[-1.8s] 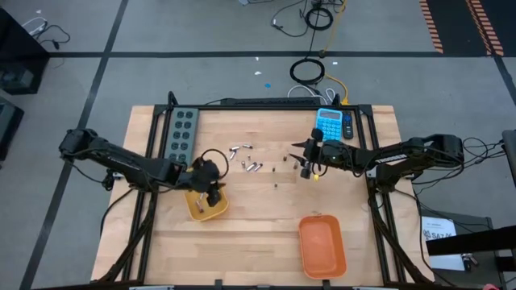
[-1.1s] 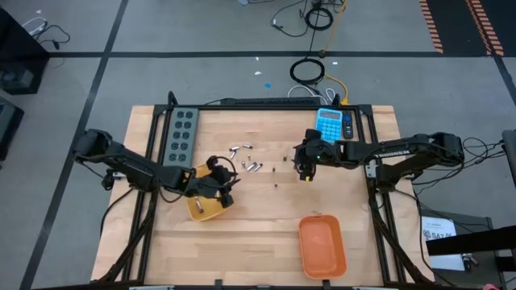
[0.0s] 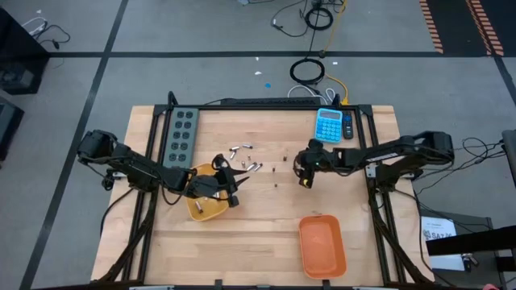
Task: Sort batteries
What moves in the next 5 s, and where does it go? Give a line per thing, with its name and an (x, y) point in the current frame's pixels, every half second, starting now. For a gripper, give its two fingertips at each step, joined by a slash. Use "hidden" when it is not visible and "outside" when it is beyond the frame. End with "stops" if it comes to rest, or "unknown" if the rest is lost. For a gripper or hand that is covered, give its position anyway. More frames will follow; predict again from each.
orange tray: (322, 246) (322, 246) (322, 246) (322, 246) (322, 246) (322, 246) (322, 237) (321, 222) (320, 209) stops
black and copper battery: hidden hidden hidden (310, 193) (314, 211) (314, 226) hidden hidden hidden hidden hidden
black and copper battery: (317, 215) (317, 215) (317, 215) (317, 215) hidden hidden hidden hidden hidden (321, 169) (322, 159)
robot's left gripper: (248, 172)/(249, 177) (248, 173)/(250, 178) (248, 173)/(249, 178) (248, 152)/(250, 157) (246, 122)/(249, 126) stops
robot's right gripper: (293, 169)/(296, 159) (290, 170)/(292, 163) (291, 164)/(292, 163) (310, 196)/(309, 194) (321, 212)/(320, 210) (312, 232)/(312, 230) (317, 236)/(317, 235) (324, 217)/(325, 216) (327, 201)/(327, 200) (323, 197)/(323, 196) (311, 207)/(312, 204)

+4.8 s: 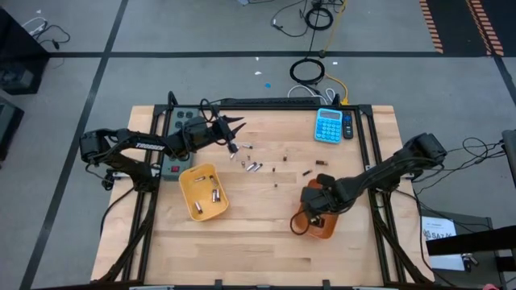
black and copper battery: (322, 163) (322, 154) (322, 147) hidden hidden hidden hidden hidden hidden hidden hidden
robot's left gripper: (244, 118)/(246, 123) (244, 120)/(246, 124) (244, 121)/(246, 126) (246, 125)/(248, 129) (251, 145)/(252, 150) (251, 152)/(252, 157) (252, 154)/(252, 159) (251, 155)/(252, 160) (251, 156)/(251, 161) (251, 157)/(252, 162) (251, 167)/(251, 172)
robot's right gripper: (311, 203)/(311, 202) (311, 207)/(312, 204) (325, 177)/(327, 173) (322, 148)/(325, 144) (323, 149)/(324, 144) (318, 151)/(318, 141) (316, 152)/(317, 143) (319, 151)/(320, 142) (329, 159)/(328, 150) (333, 165)/(332, 161) (323, 152)/(323, 151)

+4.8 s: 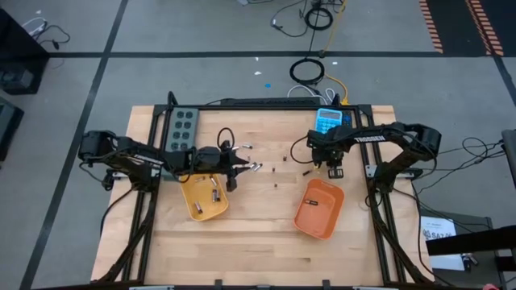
black and copper battery: (311, 202) (311, 202) hidden (310, 208) (312, 204) (315, 198) (318, 194) (318, 194) (318, 194) hidden hidden
robot's right gripper: (331, 164)/(331, 163) (315, 162)/(315, 161) (322, 201)/(322, 200) (320, 202)/(321, 197) (297, 172)/(298, 166) (288, 162)/(288, 151) (283, 163)/(283, 152) (286, 161)/(285, 159) (299, 166)/(299, 165) (311, 207)/(311, 206) (315, 206)/(316, 203)

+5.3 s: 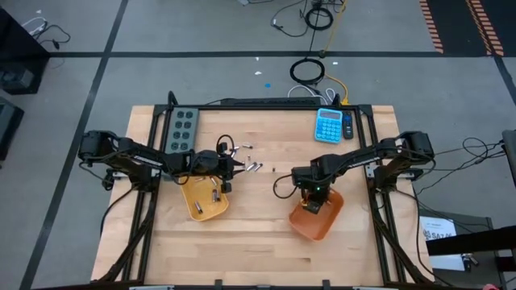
robot's right gripper: (315, 206)/(317, 202) (312, 193)/(314, 189) (303, 165)/(304, 159) (303, 178)/(302, 167) (310, 179)/(308, 169) (309, 179)/(307, 169) (307, 175)/(307, 174) (301, 181)/(301, 181) (308, 211)/(308, 210) (309, 211)/(310, 207) (297, 177)/(299, 172)

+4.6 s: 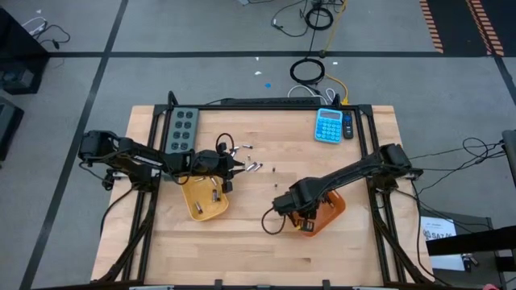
thin black battery: hidden (306, 214) (306, 214) (306, 214) (306, 214) (306, 214) (306, 214) (306, 214) (305, 219) (304, 224) (305, 227)
thin black battery: (273, 170) (273, 170) hidden hidden hidden hidden (298, 188) (308, 201) (306, 217) (301, 229) (302, 230)
robot's right gripper: (311, 212)/(312, 206) (290, 170)/(292, 165) (278, 168)/(280, 160) (270, 172)/(272, 164) (271, 170)/(272, 162) (274, 169)/(274, 168) (290, 175)/(290, 174) (310, 203)/(310, 202) (304, 202)/(306, 198) (278, 179)/(279, 174) (269, 184)/(270, 173)

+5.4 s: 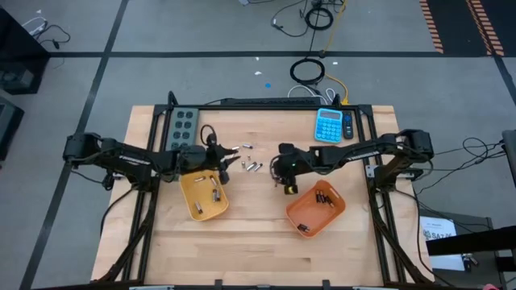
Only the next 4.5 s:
robot's left gripper: (239, 152)/(241, 157) (239, 144)/(241, 149) (235, 133)/(237, 137) (234, 132)/(236, 136) (238, 136)/(240, 141) (239, 138)/(241, 145) stops
robot's right gripper: (273, 178)/(272, 168) (278, 173)/(277, 164) (278, 165)/(276, 157) (274, 169)/(272, 160) (275, 175)/(272, 167) (276, 179)/(273, 170) (279, 177)/(276, 167) (285, 183)/(282, 175) (278, 188)/(274, 180) (274, 186)/(272, 182)

